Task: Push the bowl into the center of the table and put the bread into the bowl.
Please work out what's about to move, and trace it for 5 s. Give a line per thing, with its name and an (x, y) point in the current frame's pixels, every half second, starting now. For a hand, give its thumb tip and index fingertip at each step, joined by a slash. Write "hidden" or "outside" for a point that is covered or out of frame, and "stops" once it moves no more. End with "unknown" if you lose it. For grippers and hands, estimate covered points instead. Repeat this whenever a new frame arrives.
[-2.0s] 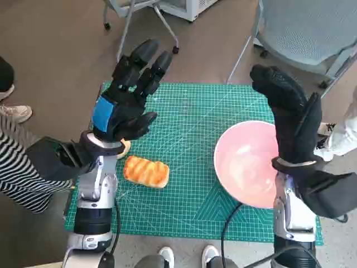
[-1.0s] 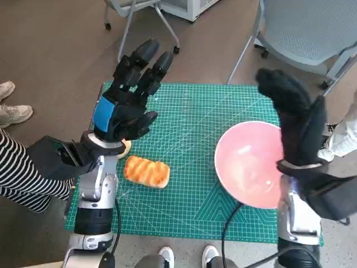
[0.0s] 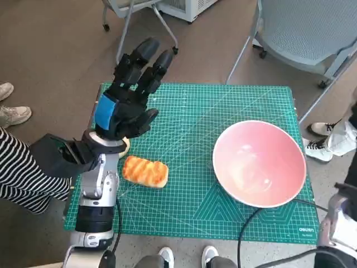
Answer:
pink bowl: (260, 164) (260, 164) (260, 164) (248, 157) (236, 149) (224, 141) (214, 137) (213, 137) stops
left: (156, 112)/(155, 41) (156, 111)/(155, 40) (156, 112)/(156, 41) (152, 112)/(150, 41) (148, 112)/(145, 41) (144, 111)/(138, 41) (143, 112)/(138, 42) (144, 113)/(137, 43) (146, 115)/(142, 46) (148, 116)/(146, 48) (149, 116)/(147, 47)
right: outside (356, 127)/(350, 117) (345, 146)/(313, 133) (326, 133)/(296, 122) (307, 120)/(280, 112) (293, 110)/(267, 103) (284, 103)/(258, 96) (281, 99)/(255, 94) (280, 97)/(255, 92) (284, 91)/(255, 85) (306, 78)/(261, 62)

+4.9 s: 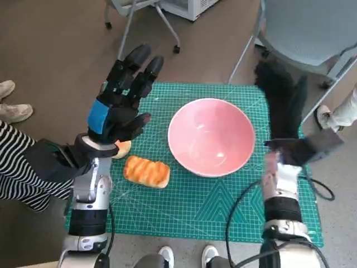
long ridged bread: (146, 171) (146, 171) (146, 171) (146, 171) (146, 171) (146, 171) (146, 171) (146, 171) (145, 171) (143, 170) (137, 162)
left: (149, 116)/(147, 47) (151, 115)/(148, 45) (154, 114)/(154, 41) (140, 130)/(154, 65) (113, 146)/(140, 89) (114, 179)/(147, 133) (120, 190)/(152, 149) (126, 188)/(157, 153) (132, 186)/(162, 158) (134, 183)/(163, 161) (130, 176)/(159, 152)
right: (303, 77)/(262, 64) (316, 82)/(260, 54) (301, 88)/(245, 60) (303, 89)/(247, 61) (307, 89)/(251, 63) (310, 91)/(254, 65) (311, 92)/(255, 66) (310, 95)/(255, 70) (309, 98)/(255, 73) (308, 100)/(254, 75) (307, 101)/(254, 76)

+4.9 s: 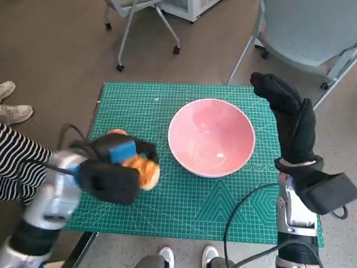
long ridged bread: (136, 169) (145, 138) (193, 122) (211, 128) (208, 136) (207, 138) (207, 141) stops
left: (127, 181)/(157, 160) (141, 154)/(170, 123) (185, 135)/(217, 111) (201, 140)/(233, 119) (198, 145)/(233, 116) (163, 135)/(199, 89) (127, 134)/(158, 83) (99, 138)/(123, 88) (99, 152)/(123, 114) (110, 164)/(132, 131) (112, 158)/(132, 133)
right: (307, 100)/(254, 76) (307, 101)/(254, 76) (307, 102)/(253, 77) (308, 105)/(254, 81) (312, 108)/(258, 82) (316, 109)/(262, 82) (316, 109)/(261, 82) (315, 106)/(259, 82) (313, 105)/(257, 81) (314, 104)/(257, 80) (317, 105)/(258, 80)

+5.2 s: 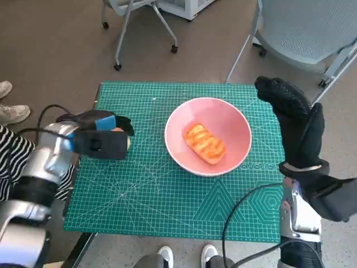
round bread bun: (115, 141) (120, 122) (153, 113) (199, 117) (207, 141) (199, 150) (195, 152) stops
left: (113, 155)/(132, 133) (118, 137)/(138, 116) (147, 131)/(173, 107) (193, 133)/(221, 112) (200, 152)/(234, 120) (199, 151)/(237, 108) (201, 133)/(230, 77) (196, 101)/(203, 18) (176, 90)/(179, 1) (165, 88)/(165, 0) (162, 88)/(162, 2)
right: (318, 105)/(258, 80) (317, 104)/(258, 80) (313, 104)/(255, 82) (312, 104)/(254, 83) (318, 106)/(258, 82) (322, 106)/(261, 81) (325, 98)/(263, 75) (338, 69)/(267, 42) (334, 56)/(262, 30) (328, 54)/(259, 29) (326, 53)/(258, 29)

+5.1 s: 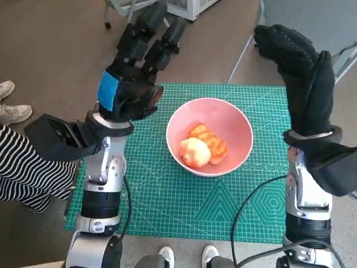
left: (161, 88)/(162, 3) (165, 99)/(167, 18) (163, 104)/(165, 24) (164, 108)/(165, 28) (167, 110)/(167, 32) (167, 108)/(169, 34) (171, 104)/(171, 39) (173, 101)/(173, 41) (173, 100)/(173, 41) (173, 99)/(174, 41) (176, 99)/(178, 42)
right: (325, 53)/(258, 29) (321, 55)/(254, 32) (319, 58)/(254, 34) (319, 59)/(254, 36) (319, 63)/(254, 40) (316, 65)/(252, 41) (314, 65)/(251, 42) (313, 66)/(251, 43) stops

